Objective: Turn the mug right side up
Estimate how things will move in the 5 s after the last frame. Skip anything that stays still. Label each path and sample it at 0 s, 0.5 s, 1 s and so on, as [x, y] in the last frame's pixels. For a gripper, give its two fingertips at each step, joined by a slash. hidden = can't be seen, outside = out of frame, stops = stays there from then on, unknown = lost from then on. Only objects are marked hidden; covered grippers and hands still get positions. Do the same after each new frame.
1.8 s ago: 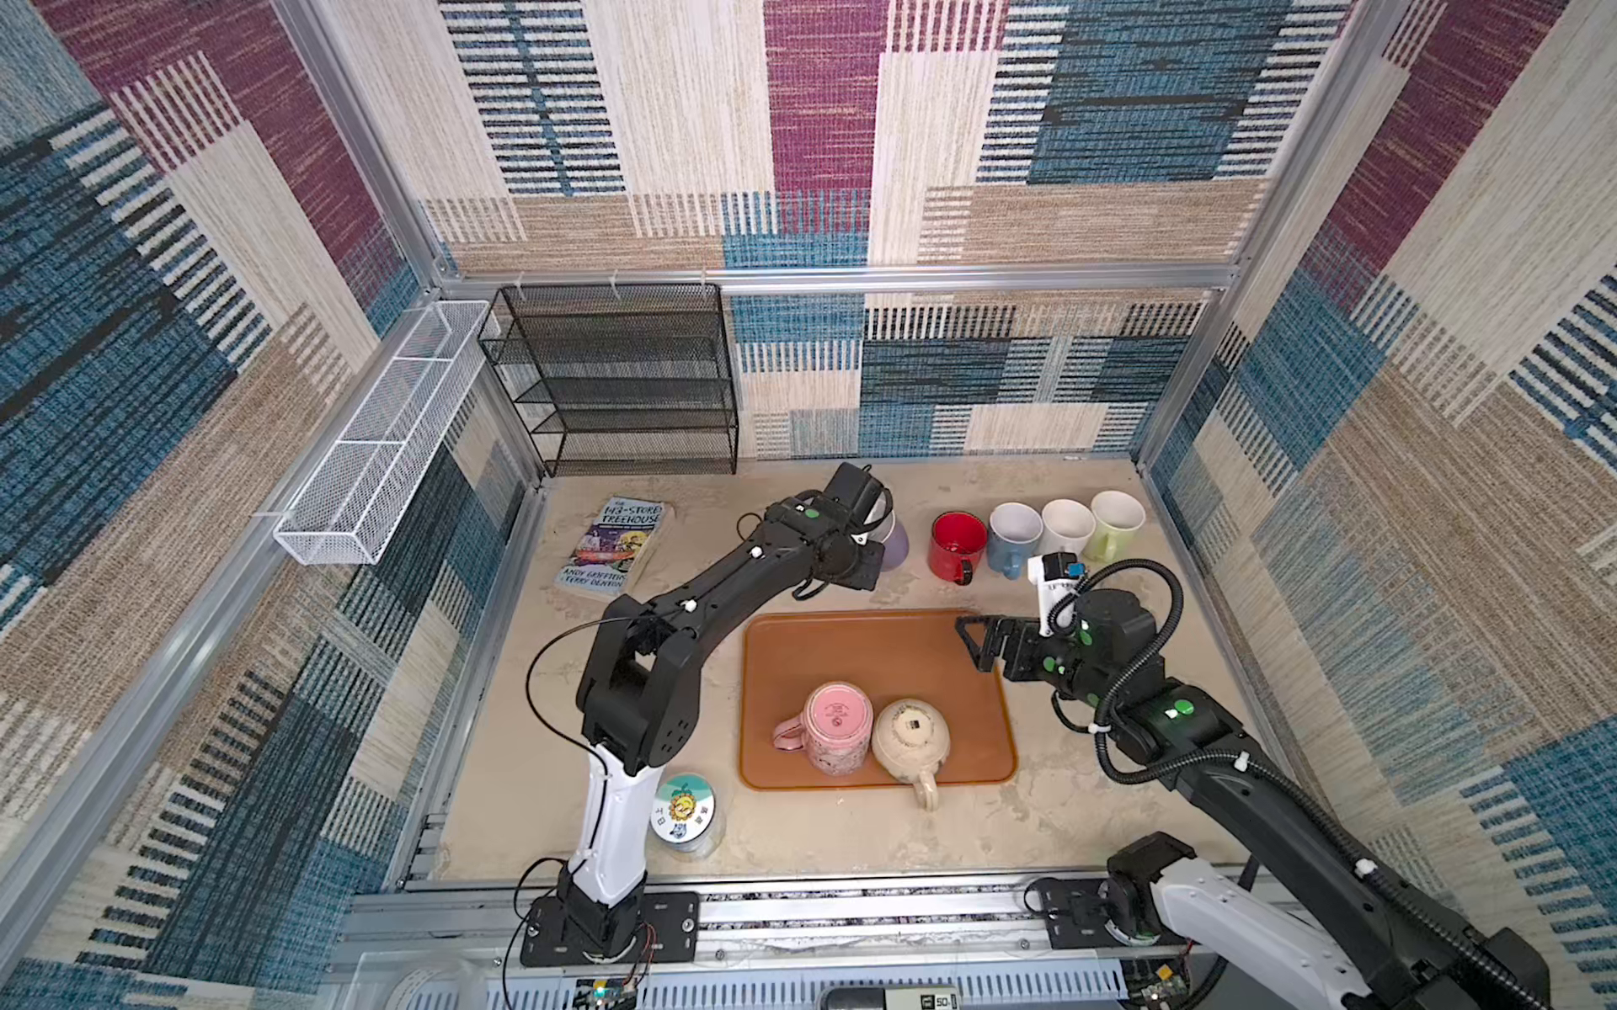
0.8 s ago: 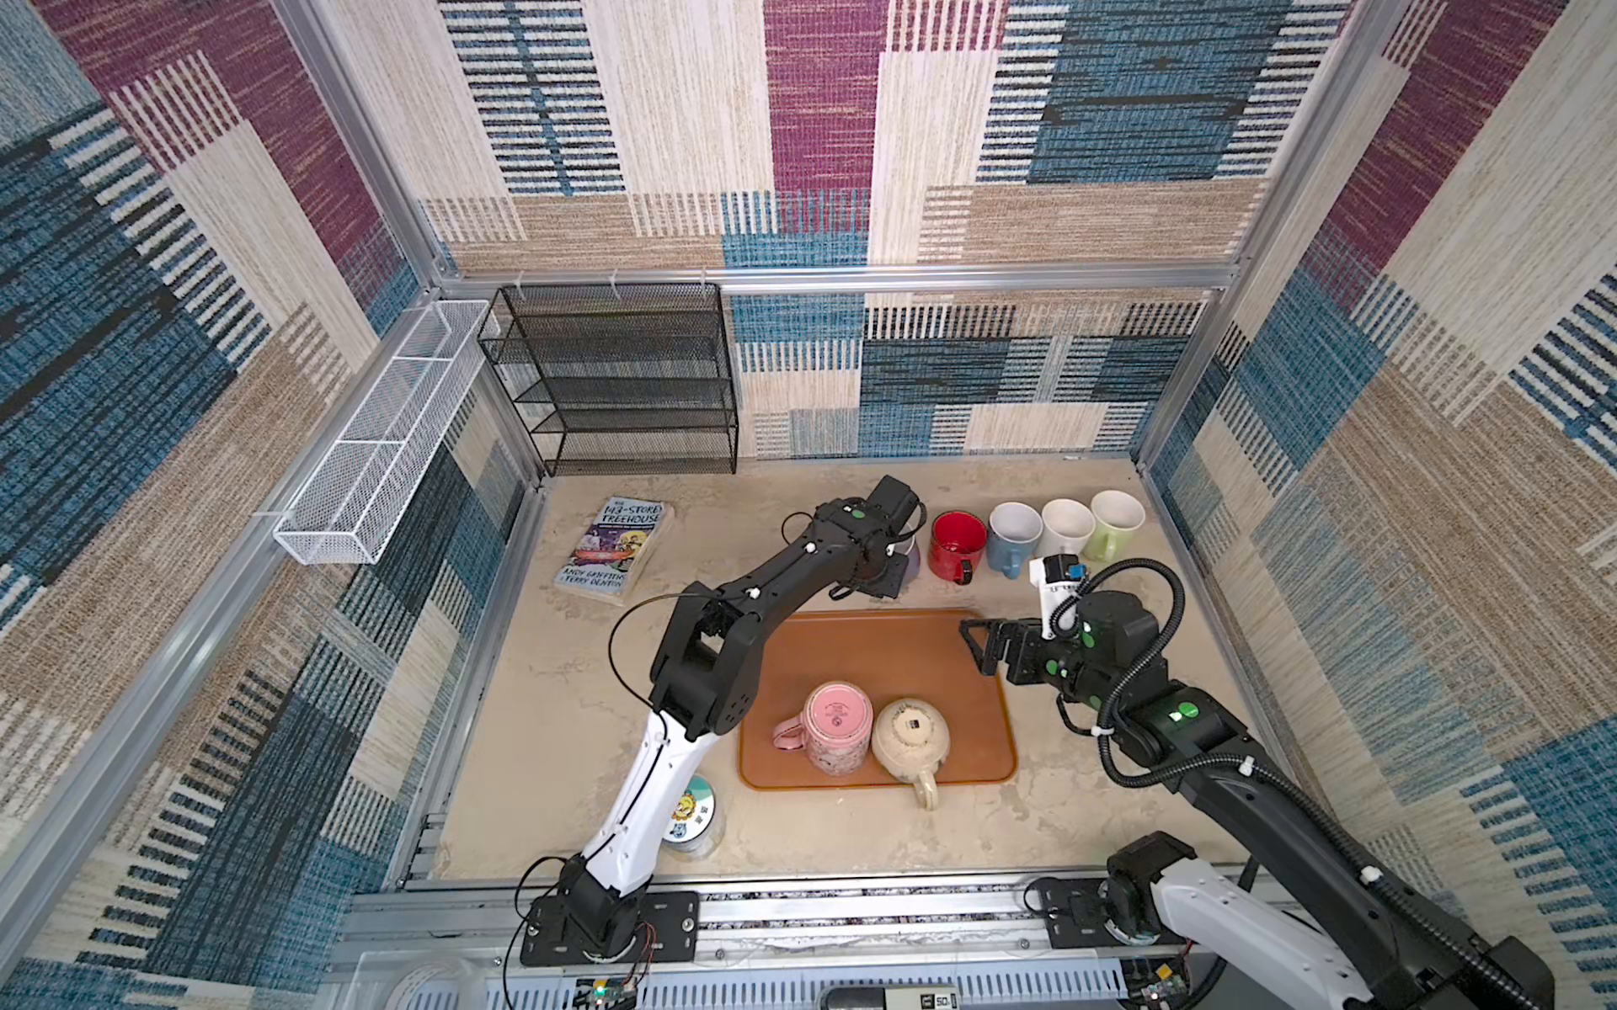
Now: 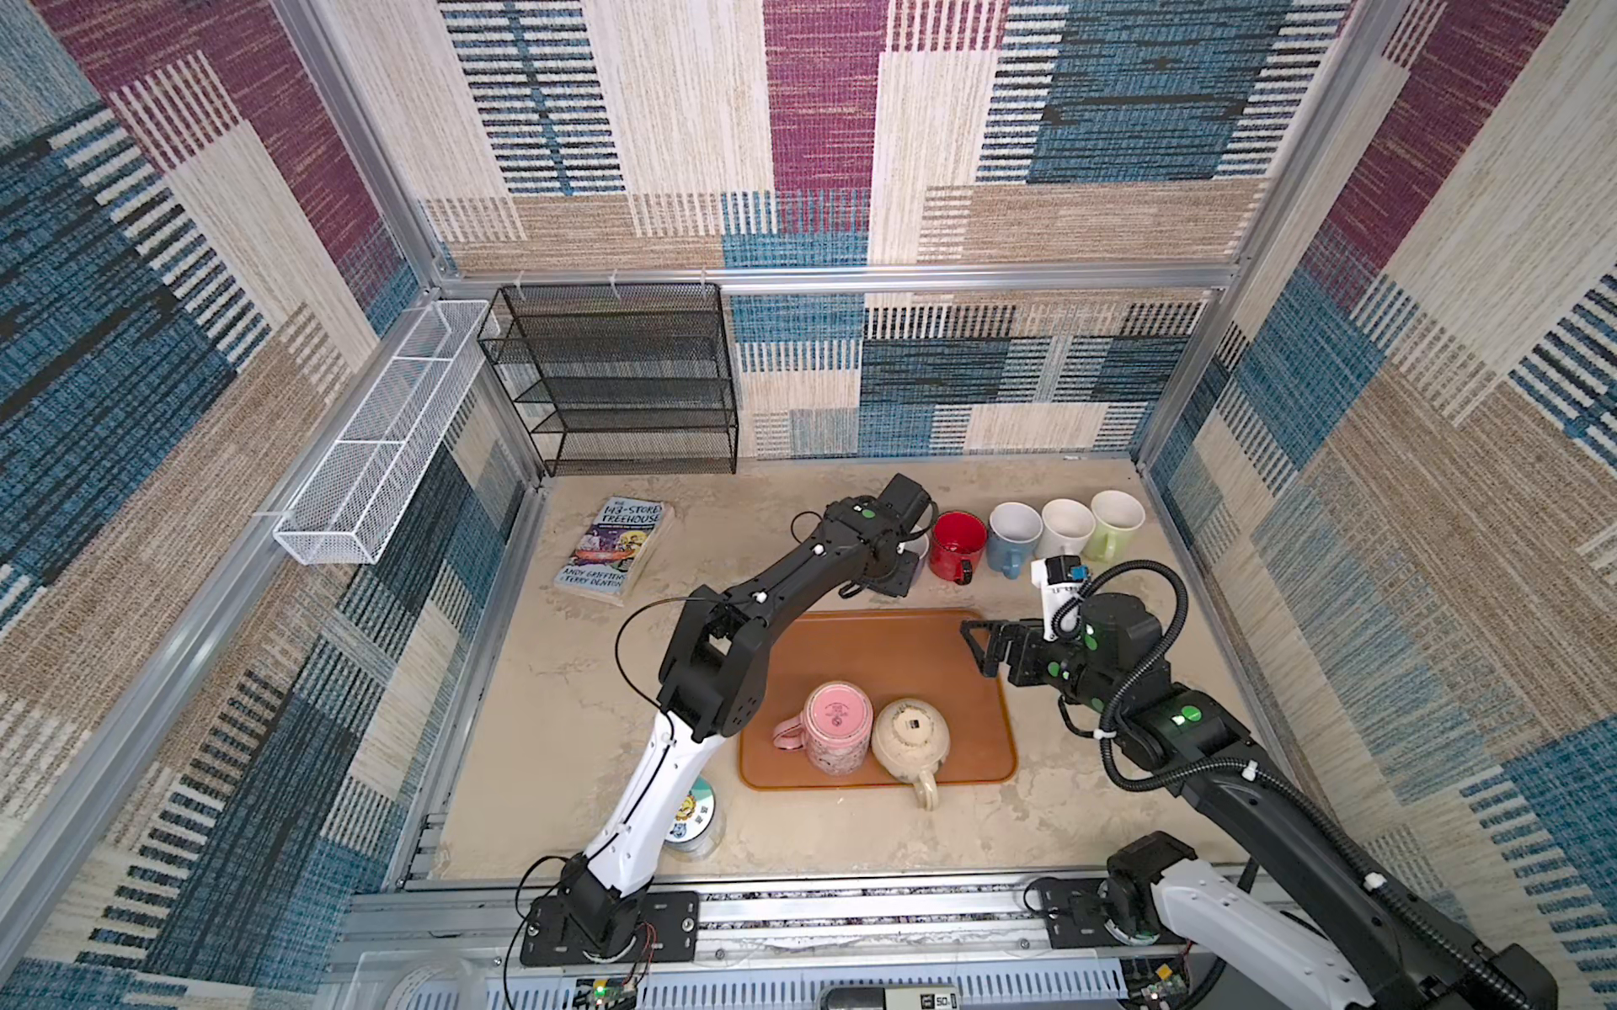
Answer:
cream mug: [910, 742] [910, 742] [910, 742] [910, 742] [910, 742] [910, 742] [909, 739] [905, 714] [906, 685] [905, 673] [910, 647]
robot's left gripper: [880, 577]/[897, 583] [887, 579]/[910, 587] [865, 551]/[926, 570] [820, 558]/[885, 578] [763, 593]/[831, 615] [717, 627]/[787, 651] [713, 633]/[783, 657] [716, 634]/[785, 659] [720, 637]/[788, 663] [731, 641]/[798, 667] [754, 643]/[816, 665]
robot's right gripper: [963, 627]/[1018, 626] [962, 627]/[1017, 626] [953, 632]/[1007, 629] [915, 688]/[972, 676] [903, 742]/[961, 722] [909, 763]/[960, 746] [916, 780]/[943, 771] [912, 759]/[931, 754] [914, 727]/[926, 724] [911, 717]/[922, 714] [917, 693]/[927, 692]

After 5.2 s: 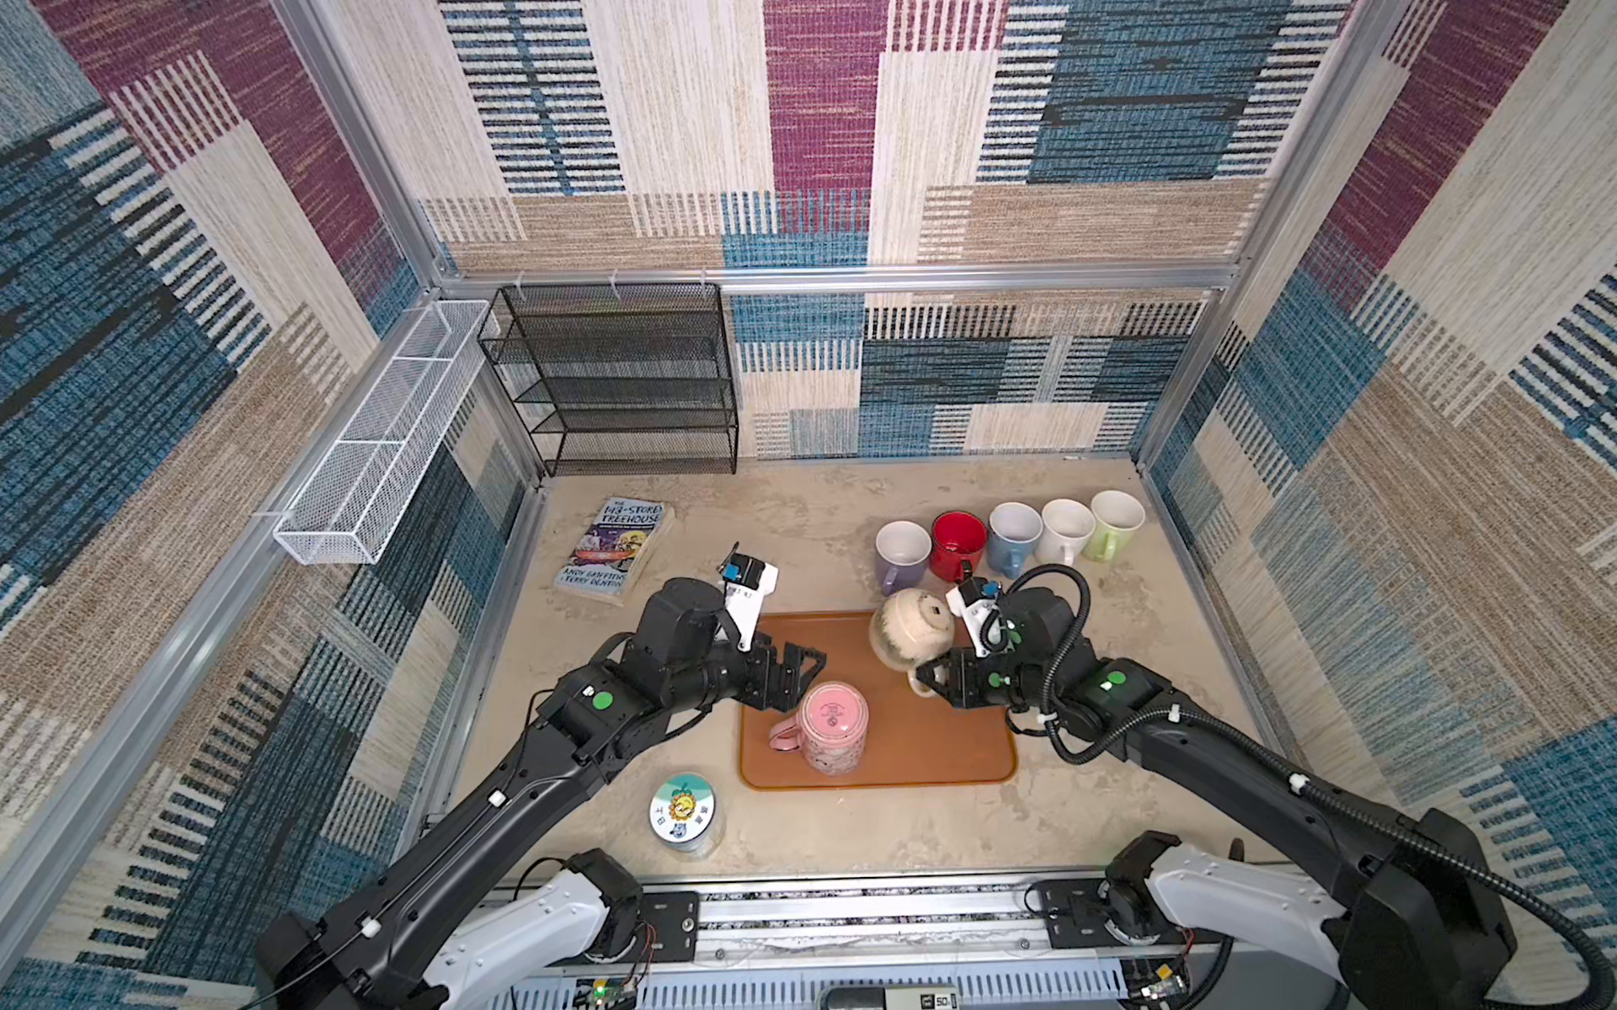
cream mug: [912, 631] [903, 606] [894, 581] [886, 559] [881, 555] [882, 554] [881, 561] [874, 570] [869, 573] stops
robot's left gripper: [770, 642]/[824, 659] [803, 647]/[834, 658] [845, 631]/[858, 637] [868, 618]/[875, 623] [876, 613]/[884, 618] [883, 608]/[888, 611] [881, 614]/[884, 615] stops
robot's right gripper: [918, 673]/[927, 672] [913, 638]/[918, 638] [901, 614]/[903, 613] [893, 606]/[894, 605] [890, 602]/[890, 601] [884, 604]/[884, 602] stops

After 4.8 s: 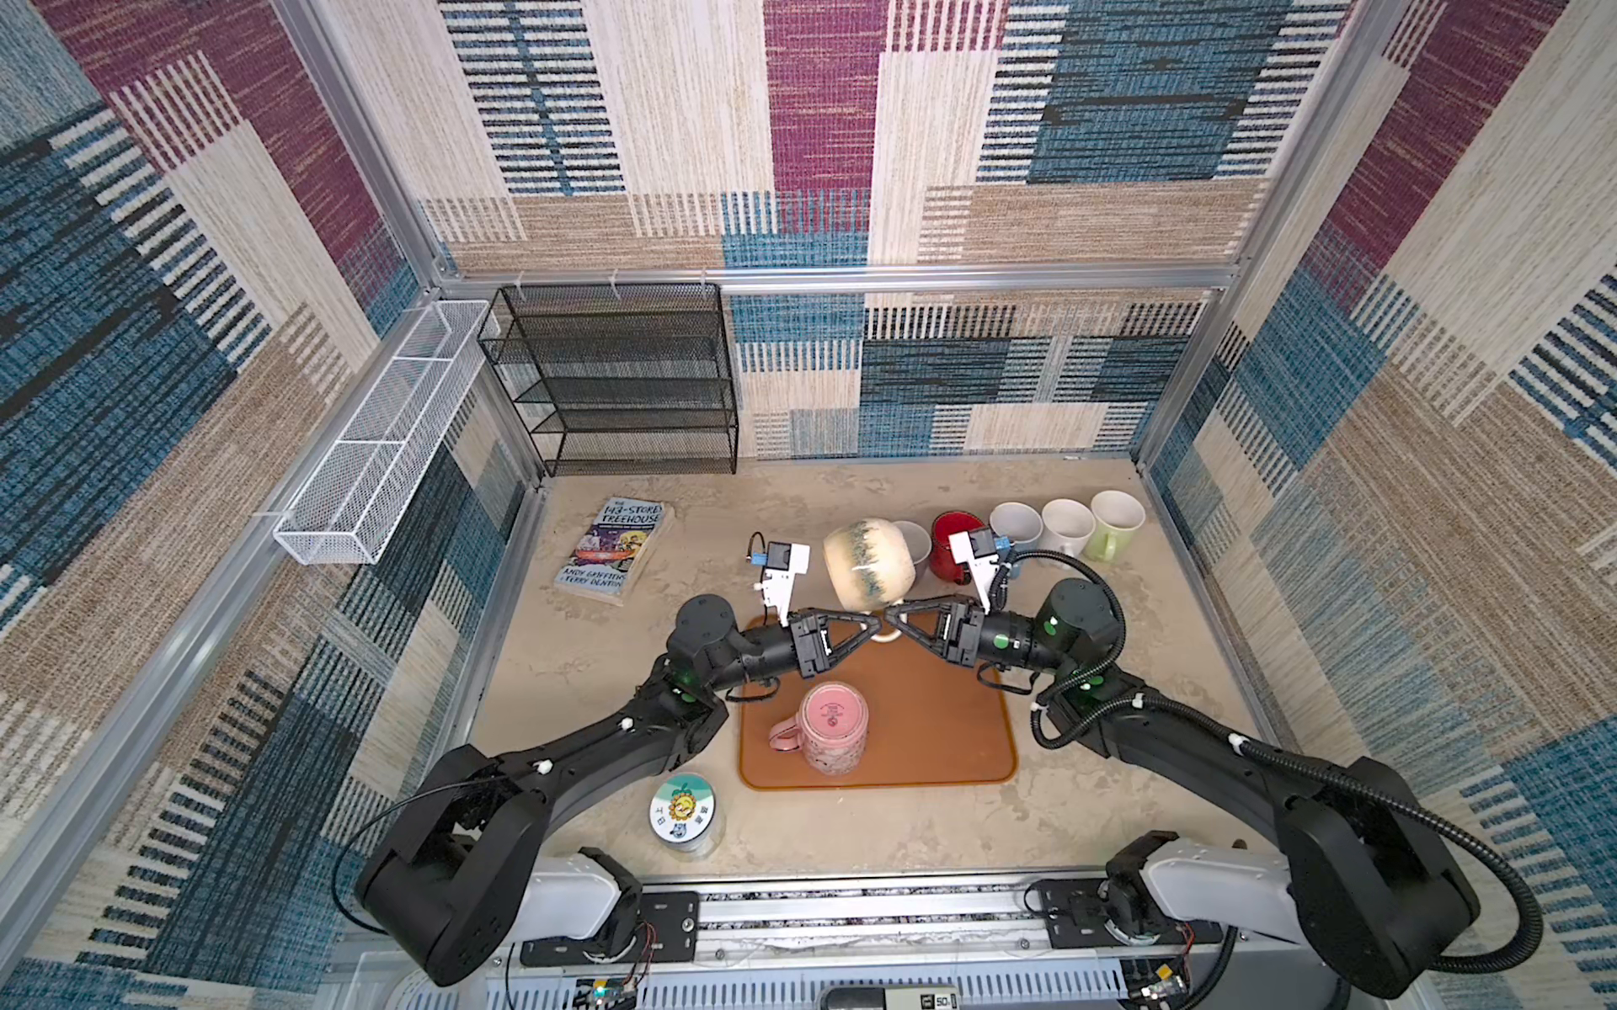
cream mug: [869, 568] [845, 585] [819, 594] [807, 571] [811, 561] [818, 555] [825, 549] [835, 549] [843, 552] hidden [844, 553]
robot's left gripper: [877, 624]/[880, 626] [856, 632]/[861, 634] [819, 641]/[826, 640] [802, 611]/[811, 609] [781, 595]/[791, 594] [786, 580]/[797, 581] [807, 577]/[817, 578] [820, 576]/[830, 578] [830, 581]/[841, 583] [834, 582]/[856, 586] [816, 564]/[857, 571]
robot's right gripper: [883, 615]/[884, 613] [879, 622]/[881, 618] [880, 631]/[884, 621] [892, 633]/[905, 612] [904, 637]/[933, 608] [911, 641]/[945, 614] [922, 644]/[958, 617] stops

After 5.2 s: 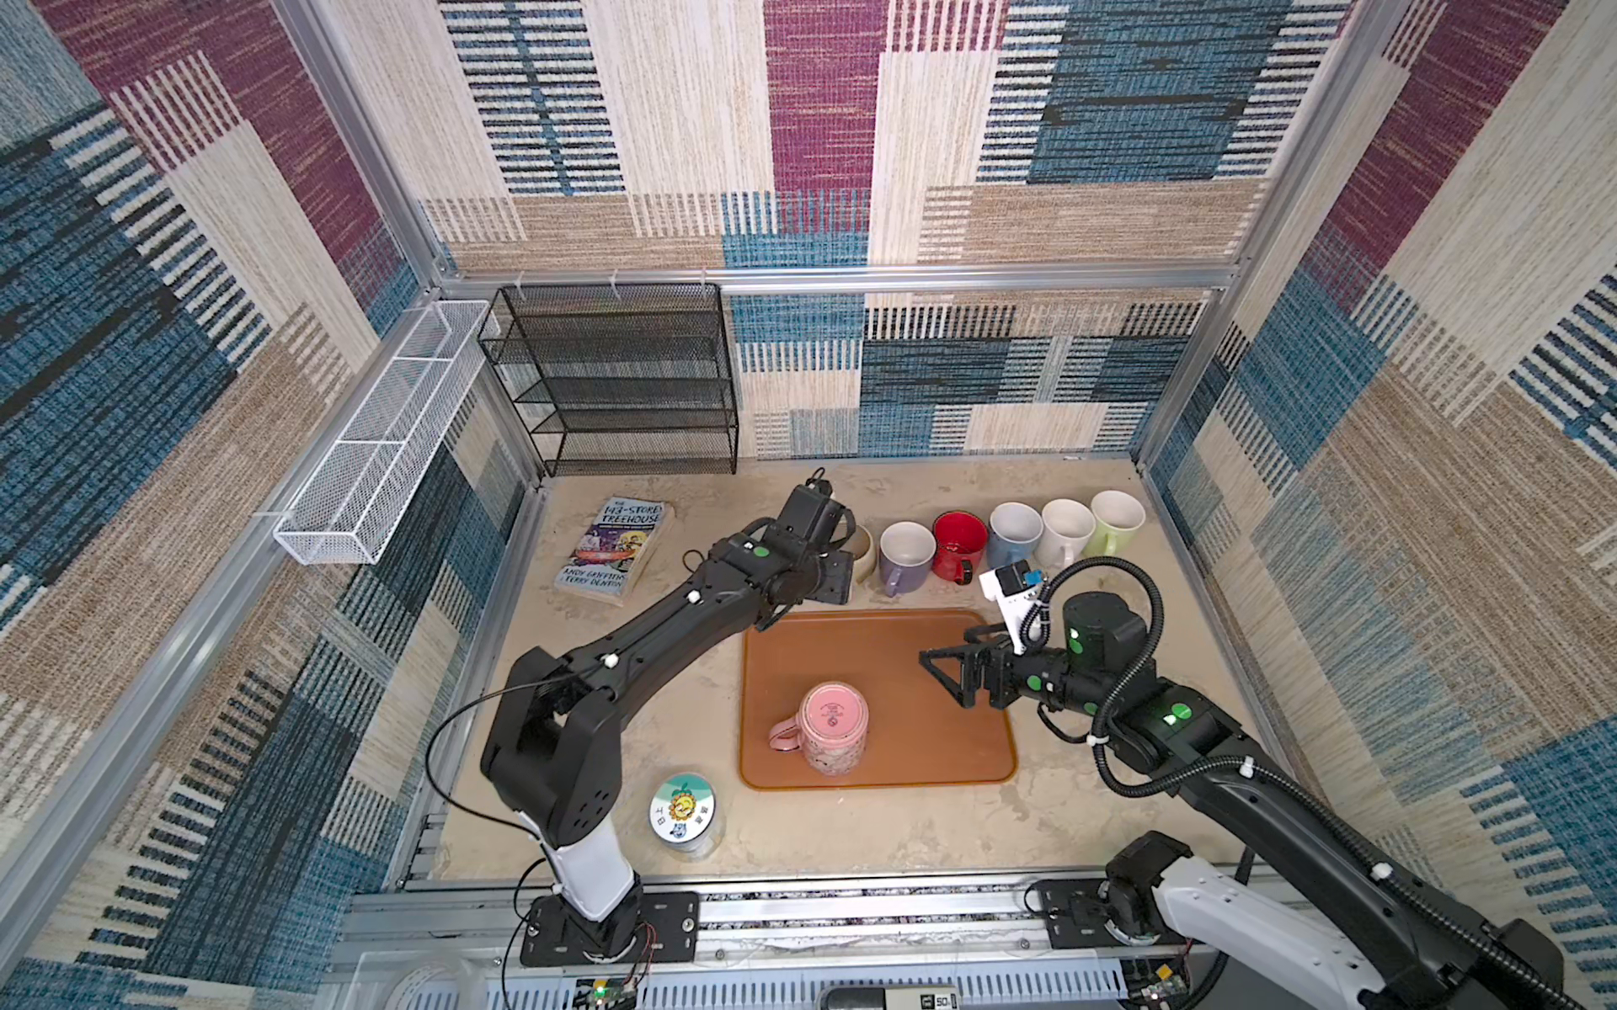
pink patterned mug: [829, 727] [829, 727] [829, 727] [825, 716] [820, 688] [815, 682] [814, 678] [814, 677] [814, 675] [822, 669] [838, 653]
robot's left gripper: [802, 568]/[845, 576] [753, 645]/[795, 652] [743, 695]/[775, 700] [760, 708]/[780, 710] [786, 724]/[802, 727] [811, 736]/[828, 740] [775, 712]/[809, 719] [734, 713]/[776, 722] [726, 727]/[768, 735] [726, 729]/[768, 737] [739, 730]/[783, 738]
robot's right gripper: [920, 659]/[962, 638] [883, 746]/[929, 715] [855, 769]/[901, 746] [842, 742]/[890, 724] [847, 704]/[894, 692] [849, 682]/[893, 672] [842, 709]/[886, 692] [821, 707]/[855, 692] [822, 709]/[844, 698] [832, 704]/[840, 700] [840, 695]/[850, 690]

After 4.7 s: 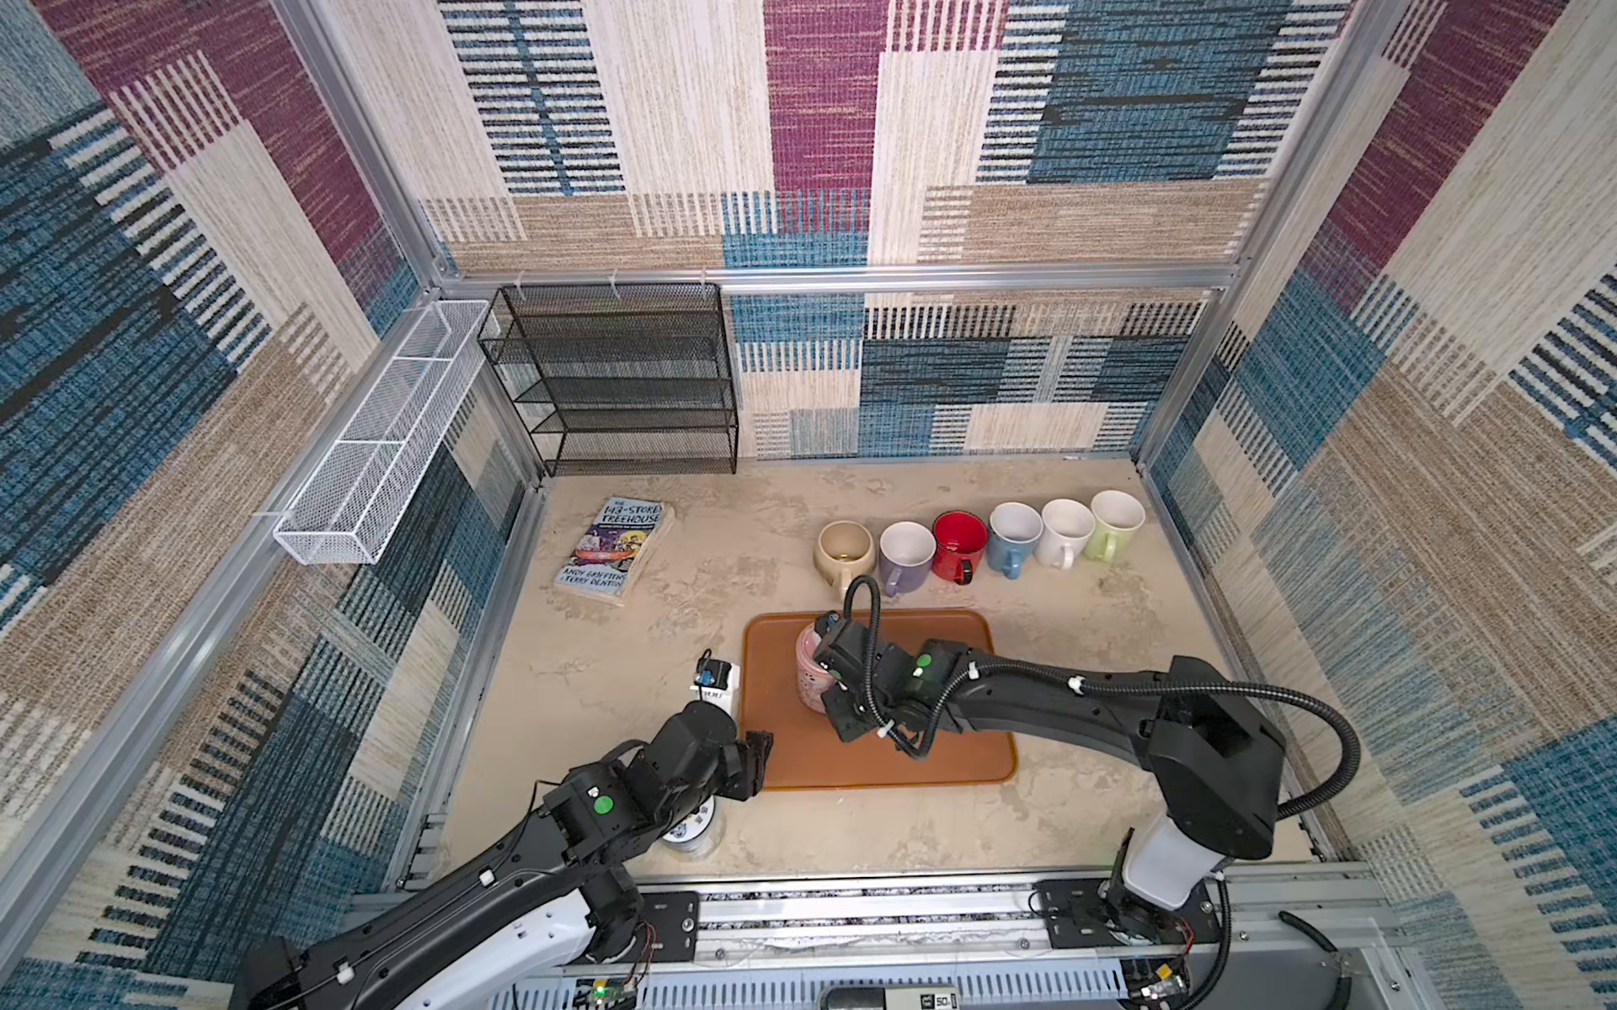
pink patterned mug: [826, 667] [845, 643] [849, 630] [848, 624] [844, 625] [841, 626] [838, 622] [835, 616] [826, 616] [800, 617] [773, 618]
robot's left gripper: [728, 731]/[771, 739] [753, 728]/[795, 735] [801, 707]/[833, 716] [826, 680]/[846, 696] [826, 676]/[839, 690] [831, 672]/[840, 683] [845, 672]/[849, 679] [841, 668]/[845, 673] [821, 664]/[827, 667] [792, 663]/[800, 662] [765, 648]/[775, 647]
robot's right gripper: [837, 705]/[847, 699] [849, 685]/[859, 681] [862, 670]/[868, 666] [854, 672]/[857, 668] [851, 674]/[852, 669] [852, 677]/[851, 671] [847, 673]/[846, 667] [843, 668]/[842, 661] [839, 681]/[840, 664] [843, 680]/[848, 661] [864, 696]/[876, 664]

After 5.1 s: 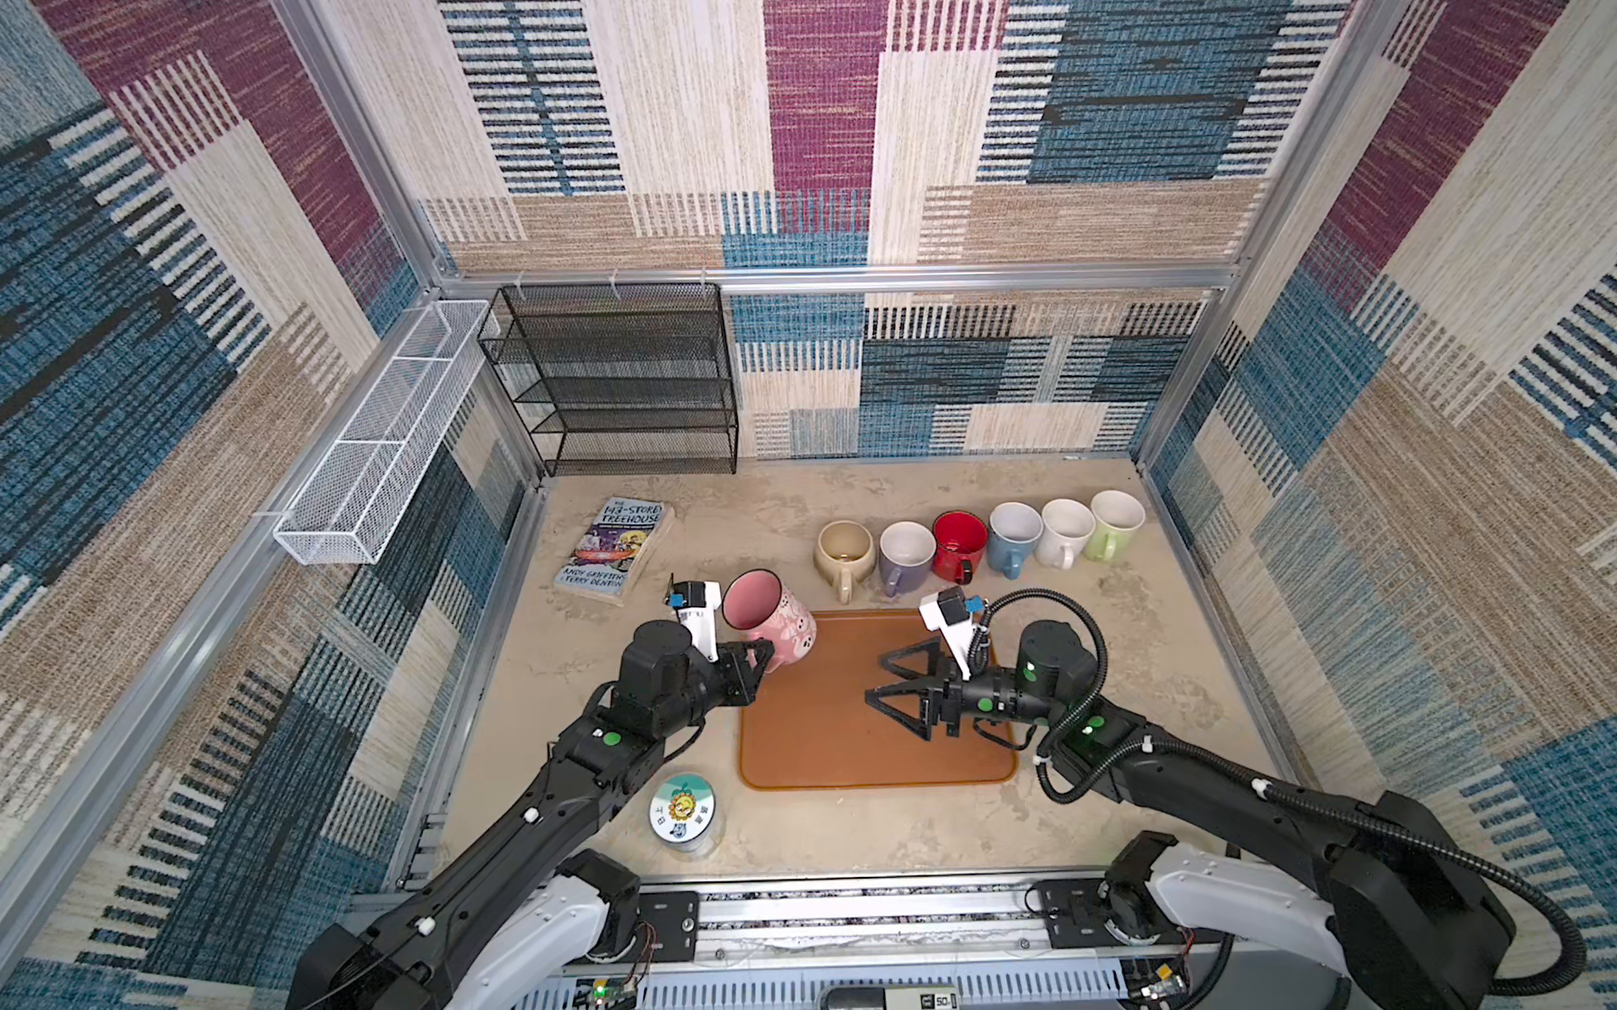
pink patterned mug: [768, 619] [757, 603] [753, 590] [759, 581] [764, 572] [767, 569] [771, 562] stops
robot's left gripper: [760, 646]/[771, 645] [744, 630]/[756, 629] [739, 618]/[752, 617] [744, 599]/[756, 600] [754, 592]/[765, 593] [756, 589]/[768, 590] [761, 583]/[772, 584] [769, 576]/[779, 578] [771, 582]/[789, 584] [753, 570]/[796, 574] [729, 563]/[782, 569]
robot's right gripper: [866, 697]/[878, 663] [877, 707]/[895, 663] [887, 713]/[910, 670] [891, 709]/[917, 667] [893, 706]/[921, 665] [893, 705]/[922, 665] [893, 703]/[922, 663] [893, 702]/[924, 662] [896, 700]/[927, 661] [898, 695]/[931, 656] [903, 667]/[944, 636]

